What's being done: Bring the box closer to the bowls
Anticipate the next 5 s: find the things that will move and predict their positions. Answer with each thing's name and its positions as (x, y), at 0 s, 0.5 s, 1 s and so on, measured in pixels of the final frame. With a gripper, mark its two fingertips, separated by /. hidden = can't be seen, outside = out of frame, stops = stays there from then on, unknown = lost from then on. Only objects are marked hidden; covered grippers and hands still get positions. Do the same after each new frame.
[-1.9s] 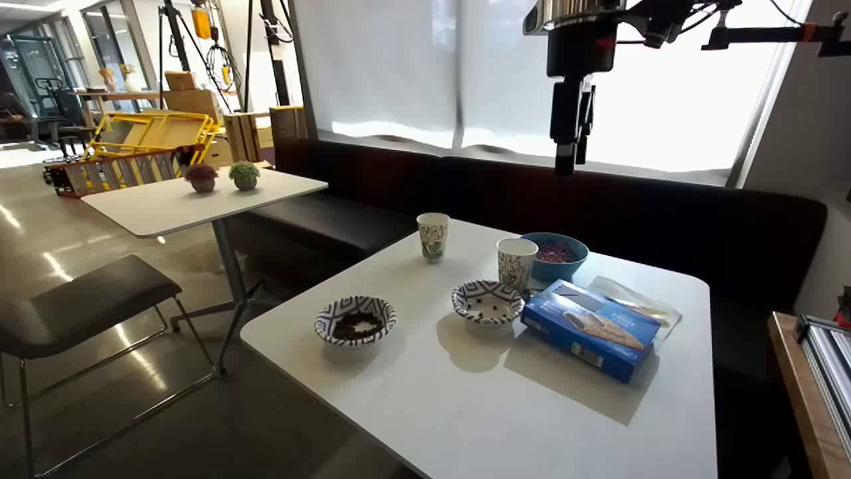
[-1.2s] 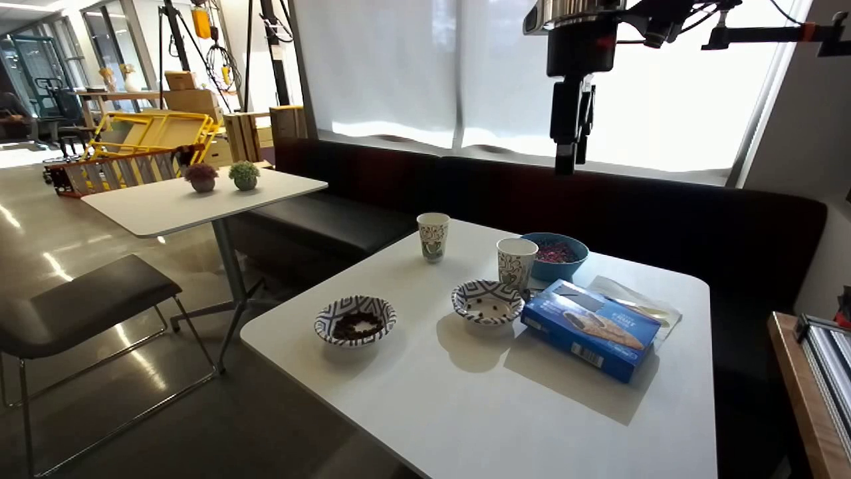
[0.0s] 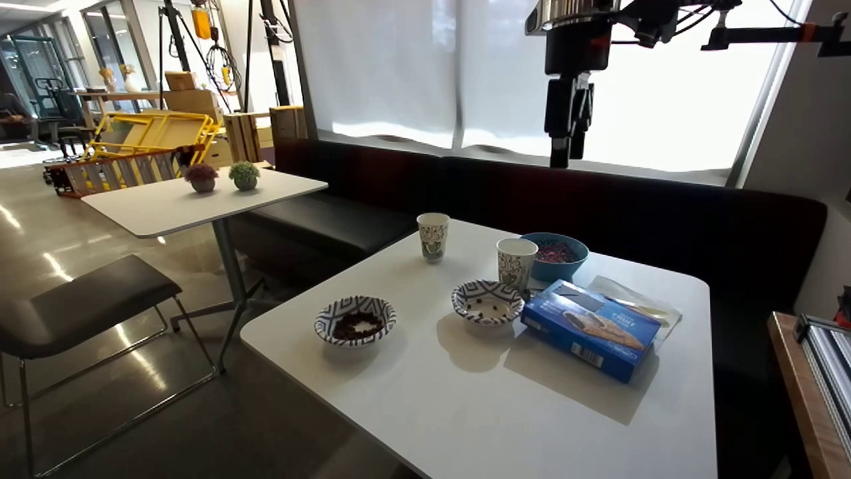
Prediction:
gripper: (574, 159)/(560, 168) (571, 169)/(557, 171) (560, 204)/(549, 205) (562, 224)/(552, 225) (559, 222)/(549, 223) (595, 246)/(582, 246) (611, 273)/(603, 265) (594, 280)/(594, 270) (588, 285)/(594, 276) (584, 288)/(590, 278) (578, 285)/(581, 273)

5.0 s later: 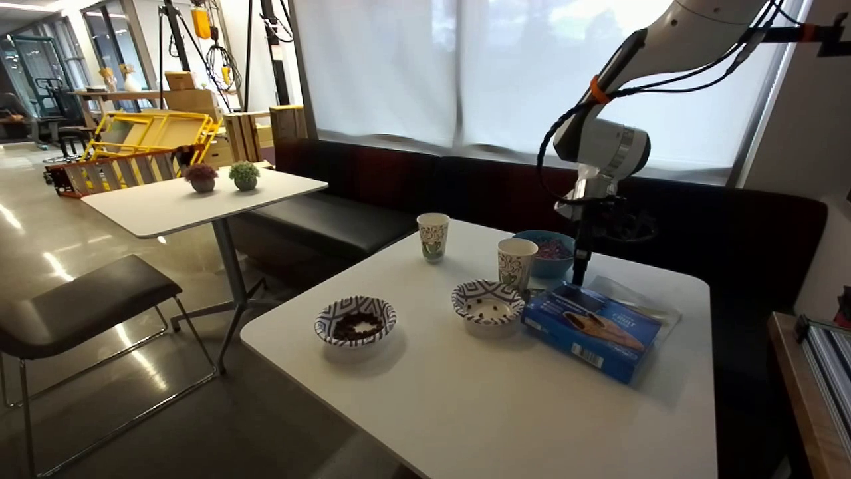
blue snack box: (590, 329) (590, 329) (592, 333) (597, 331) (602, 330) (618, 337) (618, 359) (601, 381) (563, 373) (539, 368) (523, 367)
gripper: (578, 285)/(581, 273) (581, 293)/(581, 279) (586, 301)/(586, 291) (586, 292)/(586, 291) (597, 282)/(597, 281) (608, 283)/(608, 283) (607, 299)/(607, 299) (586, 318)/(586, 318) (543, 309)/(543, 309) (530, 313)/(530, 312) (511, 309)/(511, 308)

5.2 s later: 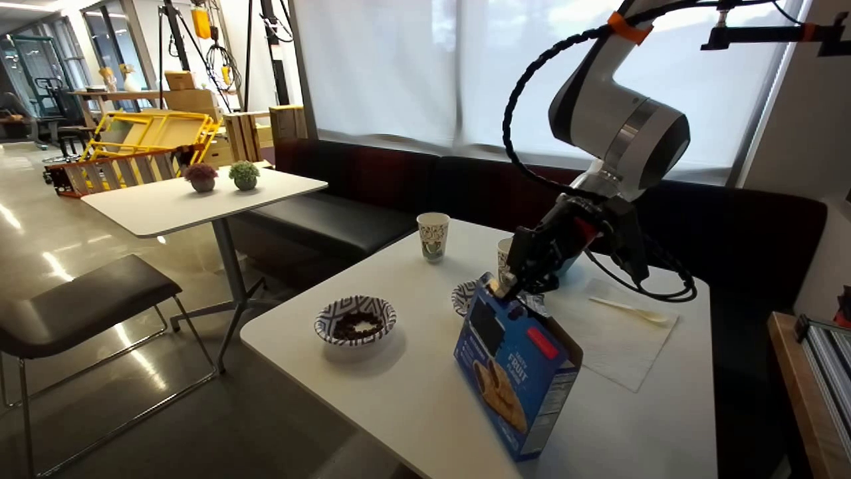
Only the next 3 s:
blue snack box: (516, 367) (491, 364) (470, 365) (458, 373) (460, 381) stops
gripper: (501, 303)/(500, 302) (484, 303)/(483, 303) (471, 301)/(471, 300) (480, 321)/(479, 320) (493, 342)/(484, 328) (518, 333)/(497, 315) (548, 319)/(531, 322)

